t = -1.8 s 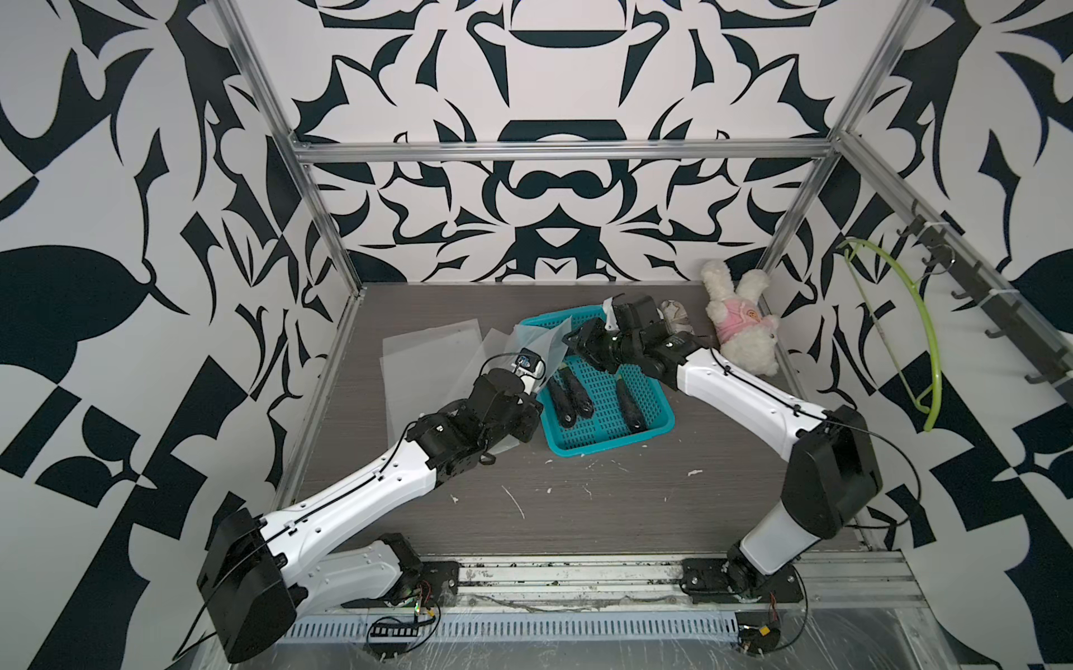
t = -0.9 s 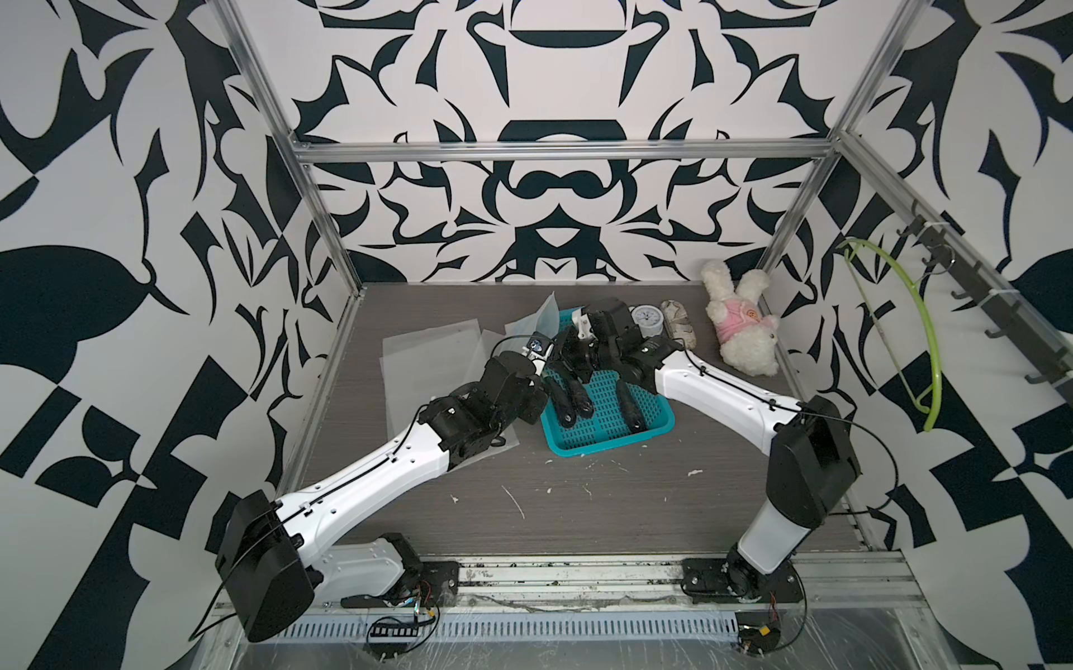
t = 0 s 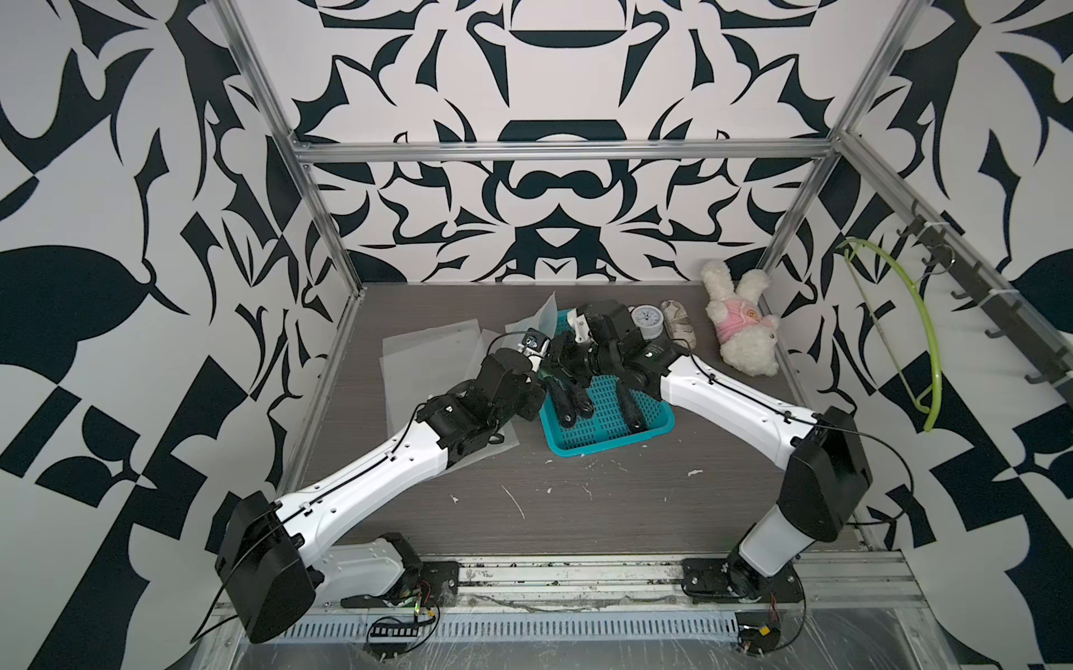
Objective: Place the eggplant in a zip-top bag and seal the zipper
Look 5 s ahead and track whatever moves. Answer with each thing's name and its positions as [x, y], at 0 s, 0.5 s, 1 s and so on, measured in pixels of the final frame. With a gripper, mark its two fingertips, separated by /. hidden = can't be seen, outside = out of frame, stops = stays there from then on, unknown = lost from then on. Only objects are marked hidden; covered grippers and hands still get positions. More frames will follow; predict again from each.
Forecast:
translucent zip-top bag: [520, 353] [520, 353] [521, 353] [522, 356] [523, 360] [523, 367] [523, 370] [521, 371] [517, 372] [505, 368] [495, 361]
left gripper: [543, 370]/[548, 374] [544, 370]/[549, 374] [544, 371]/[549, 375] [540, 376]/[545, 380] [536, 383]/[541, 386] [532, 388]/[537, 391] [526, 390]/[531, 394] [521, 392]/[526, 396] [514, 391]/[519, 394] [498, 368]/[501, 372] [481, 339]/[482, 343]
right gripper: [542, 355]/[547, 367] [540, 355]/[545, 367] [542, 352]/[548, 366] [548, 349]/[556, 363] [558, 345]/[567, 359] [574, 337]/[582, 352] [582, 331]/[592, 348] [590, 325]/[601, 342] [595, 319]/[605, 335] [591, 310]/[601, 326] [580, 314]/[590, 328]

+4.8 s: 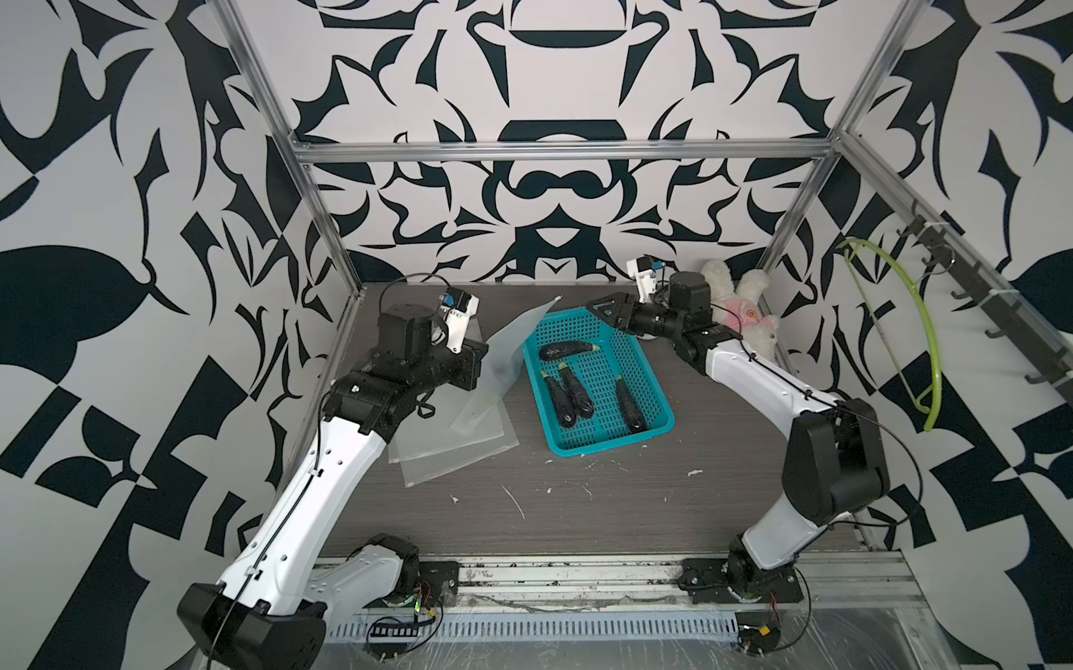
translucent zip-top bag: [495, 363] [497, 358] [497, 355] [494, 354] [492, 354] [493, 349] [496, 343] [498, 337] [516, 329] [544, 319] [620, 307]
dark eggplant: [478, 402] [488, 384] [494, 374] [491, 374] [488, 375] [486, 372] [483, 368] [480, 363] [495, 358] [528, 349] [608, 333]
left gripper: [485, 347]/[486, 352] [476, 327]/[477, 331] [469, 314]/[469, 318] [462, 313]/[462, 316] [456, 312]/[456, 315] [453, 311]/[453, 314] [452, 309]/[452, 314] [451, 308]/[451, 313] [447, 311]/[446, 317] [443, 318]/[440, 327] [462, 331]/[457, 340]
right gripper: [587, 303]/[597, 318] [569, 329]/[579, 342] [556, 344]/[566, 355] [550, 342]/[558, 352] [544, 340]/[551, 349] [547, 329]/[552, 336] [551, 315]/[554, 321] [555, 301]/[557, 307] [566, 284]/[568, 289] [581, 262]/[583, 267] [651, 241]/[652, 246]

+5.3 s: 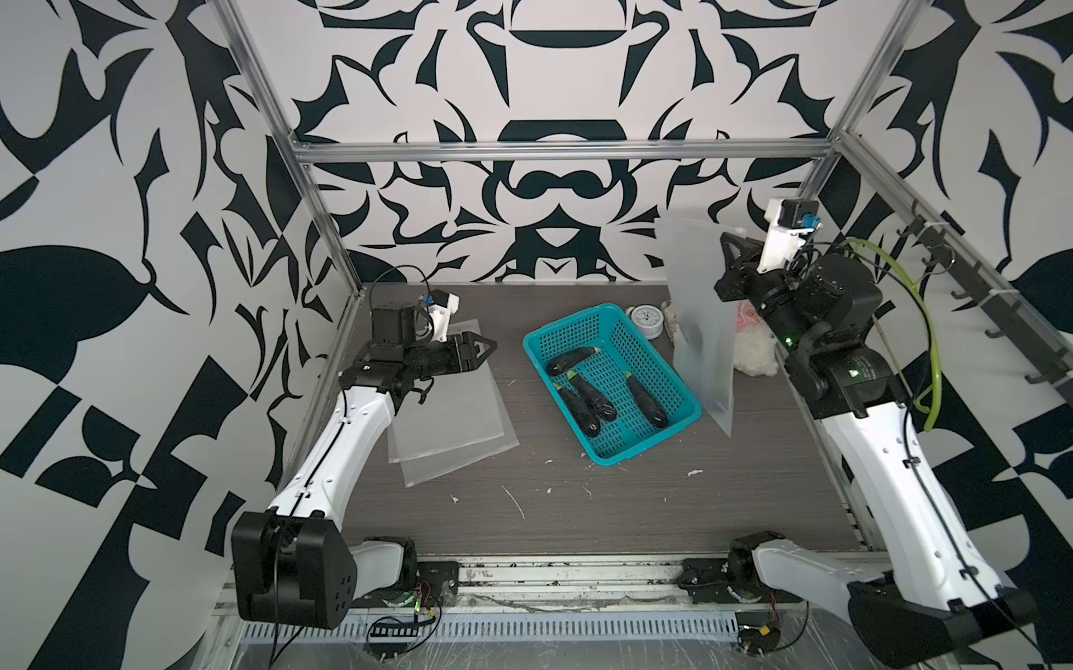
translucent zip-top bag: [701, 313] [707, 340] [729, 377] [739, 407] [747, 429] [752, 429] stops
dark eggplant: [692, 342] [705, 367] [711, 399] [713, 419] [715, 434] stops
left gripper: [496, 342]/[493, 350] [515, 351]/[512, 359] [519, 353]/[516, 361] [512, 349]/[509, 359] [506, 347]/[503, 357] [505, 347]/[501, 357] [504, 348]/[501, 358] [495, 354]/[491, 365] [473, 369]/[467, 381] [468, 391]/[460, 401] [461, 415]/[450, 423]
right gripper: [723, 236]/[723, 243] [726, 283]/[726, 290] [746, 352]/[744, 360] [744, 384]/[744, 391] [735, 410]/[737, 416] [711, 416]/[712, 424] [704, 411]/[703, 425] [708, 401]/[704, 418] [691, 379]/[689, 397] [647, 380]/[651, 398] [605, 381]/[616, 400]

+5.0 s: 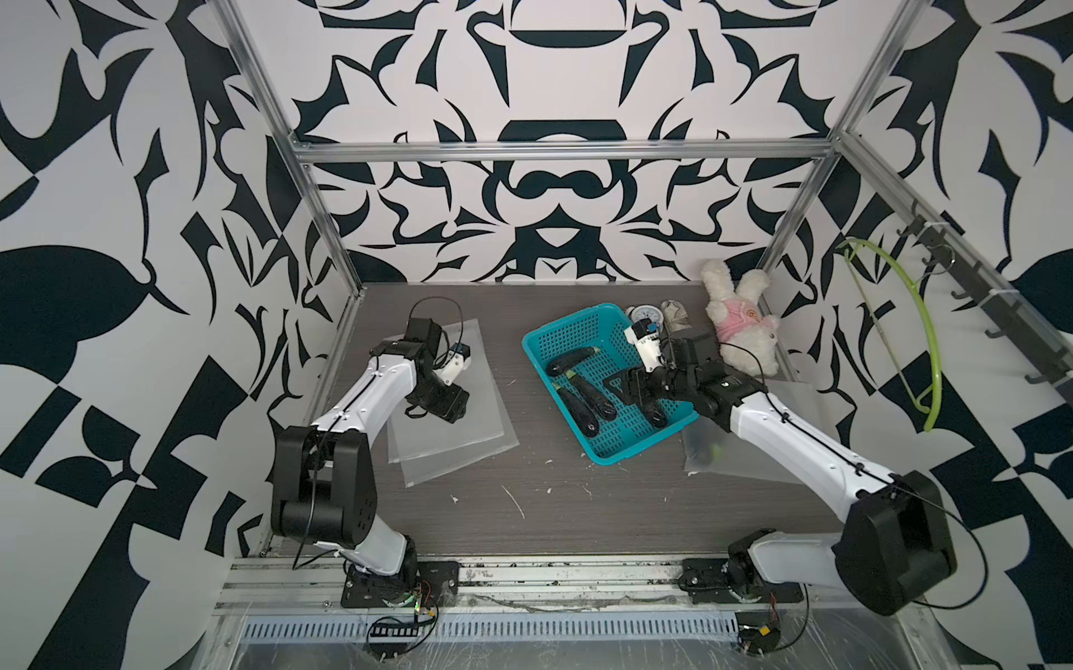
translucent zip-top bag: [439, 390] [439, 390] [439, 390] [440, 387] [442, 378] [445, 356] [456, 346] [461, 353] [463, 359] [461, 364] [458, 371]
left gripper: [463, 412]/[453, 420] [433, 452]/[419, 460] [418, 464]/[404, 471] [411, 460]/[401, 465] [410, 447]/[404, 450] [424, 410]/[419, 413] [452, 380]/[447, 383] [463, 381]/[460, 385] [469, 385]/[467, 390] [475, 389]/[473, 394] [490, 379]/[490, 384]
right gripper: [605, 380]/[615, 399] [604, 388]/[616, 406] [604, 389]/[615, 408] [604, 390]/[615, 410] [603, 390]/[615, 409] [595, 383]/[606, 402] [553, 367]/[564, 386] [522, 362]/[534, 380] [500, 361]/[512, 376] stops

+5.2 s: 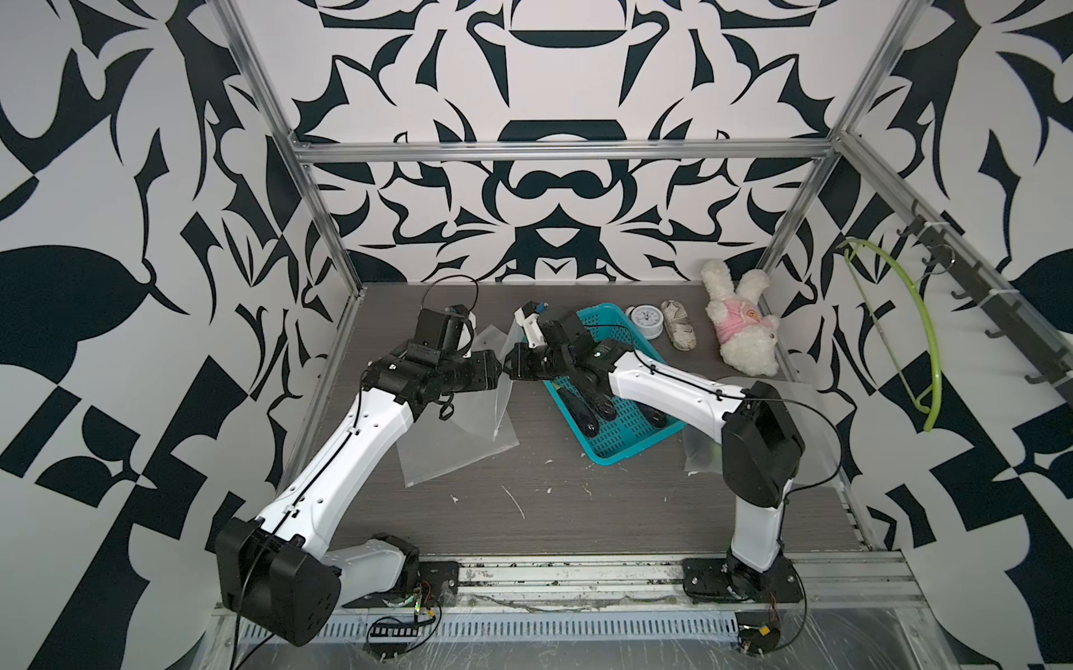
left gripper: [501, 368]/[501, 374] [508, 385]/[508, 390] [500, 390]/[498, 395] [498, 383]/[496, 388] [498, 375]/[496, 380] [490, 372]/[488, 377] [493, 374]/[491, 379] stops
right gripper: [503, 363]/[506, 372] [501, 367]/[505, 374] [500, 368]/[503, 374] [499, 371]/[502, 376] [500, 372]/[503, 377] [516, 379]/[521, 389] [508, 374]/[520, 387] [583, 355]/[595, 374] [590, 383]/[605, 393] [591, 399]/[608, 397] [589, 397]/[605, 391]

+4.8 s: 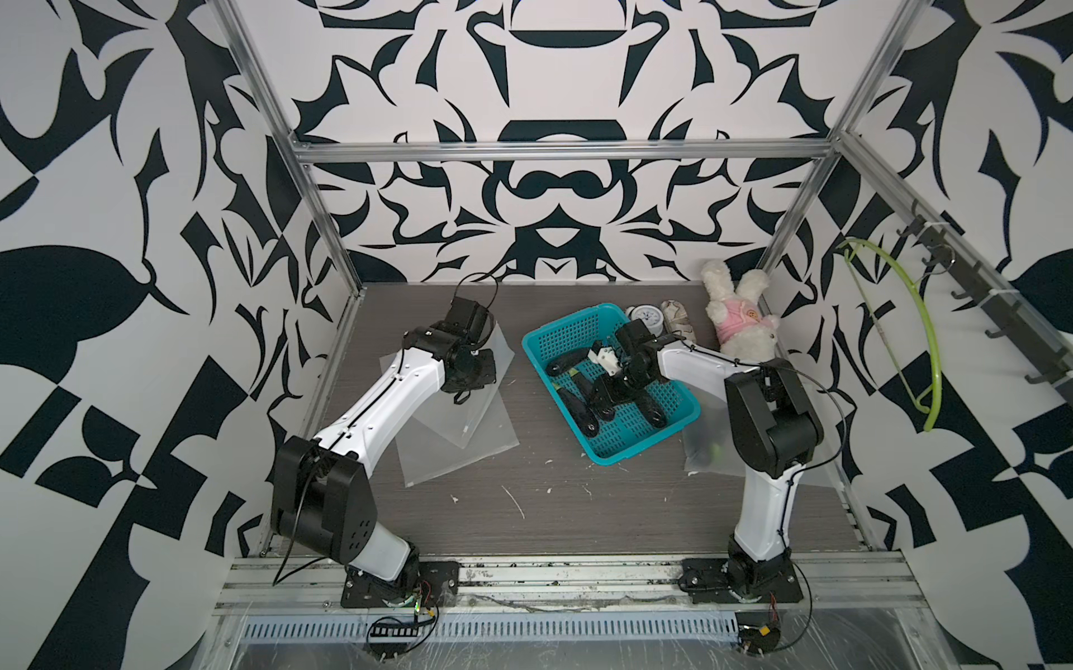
translucent zip-top bag: [454, 385] [457, 384] [459, 382] [464, 384] [467, 385] [471, 386] [475, 387] [478, 387] [474, 386] [469, 384] [466, 382]
dark eggplant: [592, 395] [582, 376] [571, 356] [552, 368] [552, 385] [549, 389] [546, 387] [541, 379] [529, 377] [510, 376] [504, 374]
left gripper: [495, 372]/[493, 377] [504, 368]/[502, 373] [513, 364]/[512, 369] [528, 370]/[526, 375] [534, 374]/[532, 379] [539, 381]/[537, 386] [544, 388]/[543, 393] [548, 391]/[546, 396] [541, 386]/[539, 391] [523, 376]/[522, 381] [518, 371]/[517, 376]
right gripper: [592, 404]/[609, 397] [584, 387]/[599, 381] [576, 371]/[590, 366] [562, 384]/[573, 375] [557, 399]/[571, 391] [554, 401]/[568, 393] [551, 397]/[563, 389] [547, 385]/[557, 377] [543, 377]/[548, 361] [546, 370]/[541, 351] [579, 371]/[569, 355]

